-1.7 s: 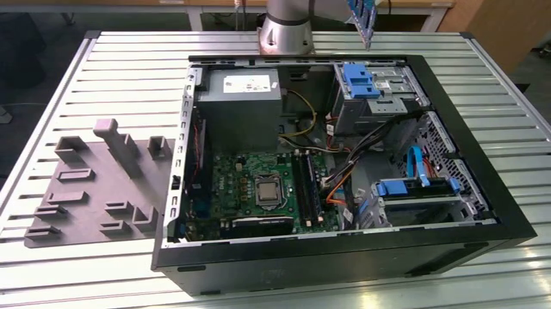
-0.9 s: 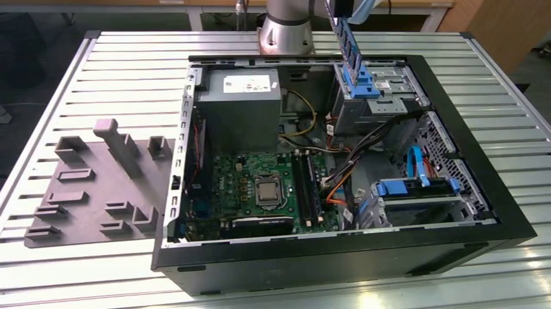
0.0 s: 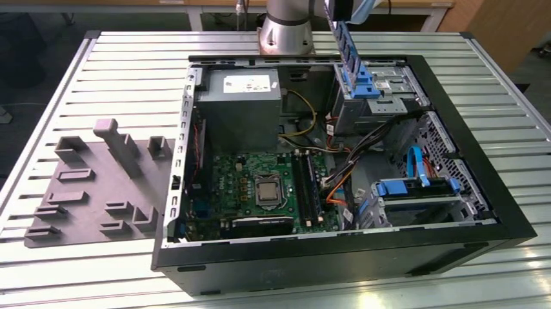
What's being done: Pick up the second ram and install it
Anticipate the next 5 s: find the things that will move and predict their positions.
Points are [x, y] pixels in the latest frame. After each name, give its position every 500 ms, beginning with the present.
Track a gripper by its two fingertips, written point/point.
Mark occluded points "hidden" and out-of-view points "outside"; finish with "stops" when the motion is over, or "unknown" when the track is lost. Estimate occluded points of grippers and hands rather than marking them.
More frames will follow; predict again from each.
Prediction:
blue RAM stick: [346, 49] [346, 51] [345, 53] [345, 56] [344, 58] [343, 61] [343, 63] [342, 66] [341, 69] [341, 71] [340, 74]
gripper: [341, 15]/[340, 16] [341, 17]/[339, 18] [340, 20]/[339, 20] [340, 22]/[338, 23] [339, 25]/[338, 25] [339, 27]/[337, 27] [339, 30]/[337, 30] [338, 33]/[336, 34] [337, 37]/[335, 37] [337, 39]/[335, 40] [336, 42]/[335, 42]

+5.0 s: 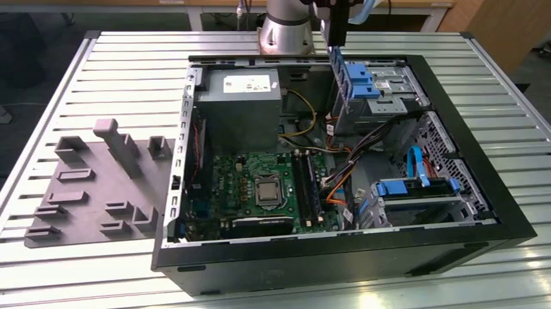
blue RAM stick: [340, 74] [340, 75] [340, 76] [339, 77] [339, 79] [339, 80] [339, 81] [338, 83] stops
gripper: [336, 42]/[335, 42] [336, 43]/[334, 43] [336, 44]/[334, 44] [335, 45]/[334, 45] [335, 47]/[333, 47] [335, 48]/[333, 48] [334, 49]/[333, 49] stops

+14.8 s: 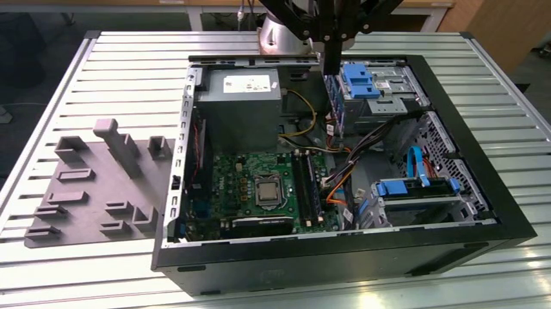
blue RAM stick: [334, 103] [334, 104] [334, 105] [333, 107] [333, 108] [333, 109] [332, 111] [332, 113] [331, 114] stops
gripper: [331, 71]/[329, 72] [331, 72]/[329, 73] [330, 74]/[329, 74] [330, 75]/[329, 75] [330, 76]/[329, 76] [330, 78]/[328, 78] [329, 80]/[328, 80] [329, 82]/[327, 82] [328, 84]/[327, 84] stops

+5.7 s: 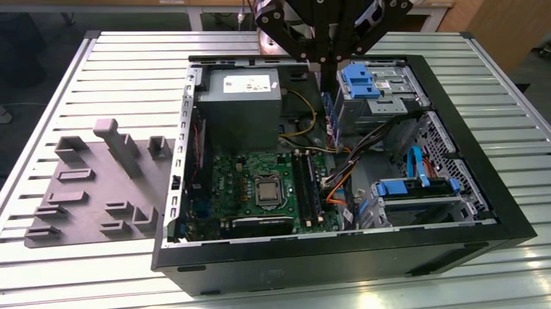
blue RAM stick: [331, 119] [330, 121] [330, 122] [330, 124] [329, 125] [329, 126] [329, 127] [328, 129] stops
gripper: [327, 89]/[326, 89] [327, 91]/[326, 91] [326, 92]/[325, 93] [326, 94]/[325, 94] [326, 95]/[325, 95] [326, 97]/[325, 97] [326, 98]/[324, 98] [325, 100]/[324, 100] stops

